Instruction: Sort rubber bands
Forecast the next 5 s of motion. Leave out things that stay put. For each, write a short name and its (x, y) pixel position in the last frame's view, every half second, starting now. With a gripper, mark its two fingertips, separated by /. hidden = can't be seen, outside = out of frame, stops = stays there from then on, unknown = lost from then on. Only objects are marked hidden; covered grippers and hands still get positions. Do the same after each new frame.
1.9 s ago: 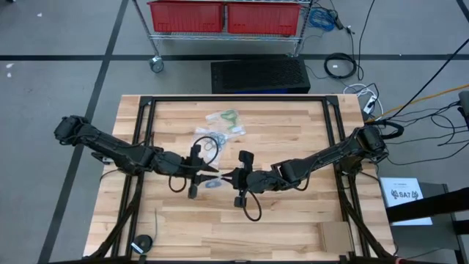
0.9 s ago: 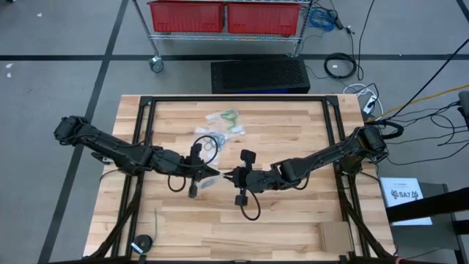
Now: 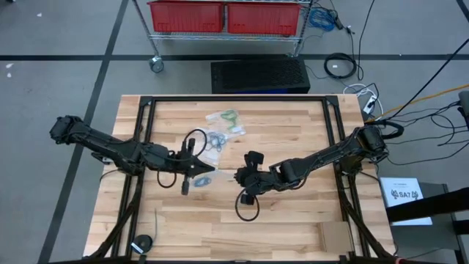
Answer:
clear bag of bright blue rubber bands: (211, 178) (211, 176) (219, 181) (240, 186) (243, 182) (244, 183) (253, 182) (274, 176) stops
robot's left gripper: (214, 169)/(214, 169) (213, 168)/(213, 168) (225, 174)/(225, 174) (248, 176)/(248, 176) (248, 157)/(248, 160) (233, 136)/(233, 139) (224, 135)/(224, 135) (219, 132)/(219, 132) (201, 143)/(201, 143) stops
robot's right gripper: (235, 176)/(235, 176) (239, 176)/(239, 175) (260, 180)/(261, 175) (272, 182)/(272, 180) (266, 174)/(267, 172) (251, 184)/(251, 184) (270, 195)/(270, 195) (293, 166)/(293, 166) (246, 153)/(246, 152) (224, 157)/(223, 151) (219, 163)/(216, 157)

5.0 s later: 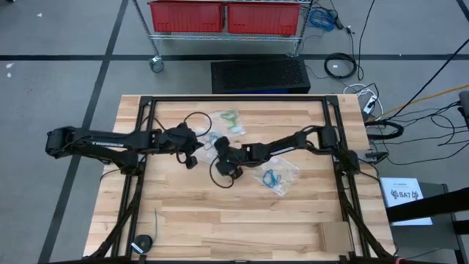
clear bag of grey-blue rubber bands: (209, 146) (209, 146) (209, 146) (209, 146) (209, 146) (211, 145) (221, 148) (233, 157) (226, 165) stops
robot's left gripper: (203, 145)/(203, 145) (200, 145)/(200, 145) (200, 145)/(200, 145) (200, 145)/(200, 145) (199, 145)/(199, 145) (199, 145)/(199, 145) (201, 147)/(201, 147) (204, 163)/(204, 163) (214, 155)/(214, 166) (218, 159)/(218, 162) (217, 160)/(217, 160)

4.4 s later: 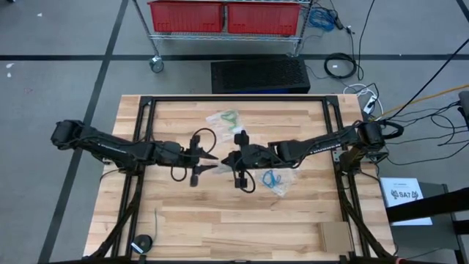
robot's right gripper: (222, 161)/(222, 161) (225, 156)/(226, 152) (219, 161)/(219, 157) (218, 160)/(218, 159) (220, 160)/(220, 160) (219, 160)/(219, 160) (220, 161)/(220, 161) (220, 160)/(220, 160) stops

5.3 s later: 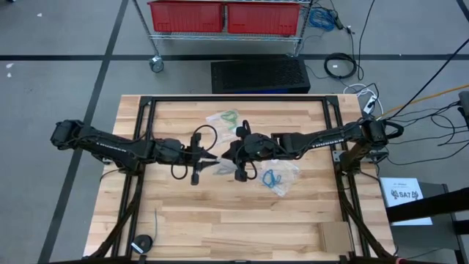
clear bag of grey-blue rubber bands: (227, 166) (228, 163) (227, 163) (227, 162) (226, 161) (225, 161) (225, 161) (225, 160) (222, 165) (215, 175) (210, 179)
robot's left gripper: (219, 159)/(219, 163) (220, 154)/(220, 159) (220, 156)/(220, 157) (218, 157)/(219, 158) (219, 158)/(219, 159) (219, 158)/(219, 159) (218, 157)/(218, 160) (217, 159)/(217, 160) (215, 165)/(215, 167) (201, 182)/(200, 187) (194, 175)/(194, 175)
robot's right gripper: (222, 156)/(222, 155) (222, 155)/(222, 155) (223, 154)/(223, 154) (224, 159)/(224, 158) (221, 161)/(221, 155) (220, 157)/(220, 157) (220, 155)/(220, 155) (221, 152)/(221, 152) (234, 158)/(234, 158) (233, 167)/(233, 167) (227, 179)/(227, 178)

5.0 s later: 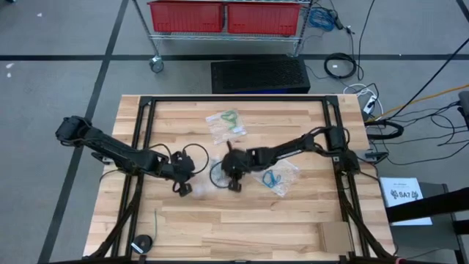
clear bag of grey-blue rubber bands: (210, 179) (200, 183) (204, 177) (218, 177) (225, 182) (227, 182) (225, 183) (226, 173) (229, 150) (225, 148) (220, 151)
robot's left gripper: (194, 175)/(194, 175) (196, 169)/(196, 169) (196, 165)/(196, 165) (194, 164)/(194, 164) (191, 170)/(191, 170) (191, 171)/(191, 172) (193, 169)/(193, 172) (193, 165)/(194, 168) (194, 156)/(194, 157) (197, 155)/(197, 159) (202, 152)/(203, 159)
robot's right gripper: (227, 179)/(227, 178) (211, 166)/(211, 166) (211, 161)/(211, 161) (230, 166)/(230, 166) (231, 171)/(231, 171) (213, 173)/(212, 167) (217, 171)/(214, 164) (216, 167)/(216, 167) (220, 147)/(220, 147) (225, 144)/(225, 144) (221, 145)/(221, 145)

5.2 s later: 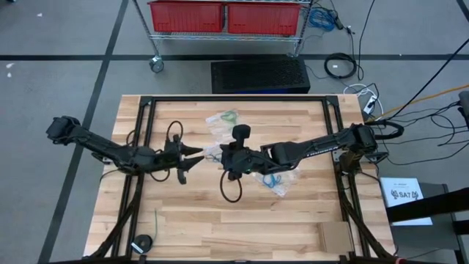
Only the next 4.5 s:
clear bag of grey-blue rubber bands: (218, 153) (217, 153) (217, 154) (216, 157) (216, 163) stops
robot's left gripper: (203, 150)/(205, 157) (201, 151)/(202, 158) (201, 152)/(202, 159) (201, 155)/(202, 158) (202, 158)/(202, 159) stops
robot's right gripper: (221, 146)/(221, 146) (221, 146)/(221, 146) (220, 149)/(220, 149) (220, 149)/(220, 149) (220, 158)/(220, 156) (206, 165)/(206, 157) (201, 164)/(201, 157) (201, 161)/(201, 160) (206, 162)/(206, 161) (217, 157)/(217, 157)

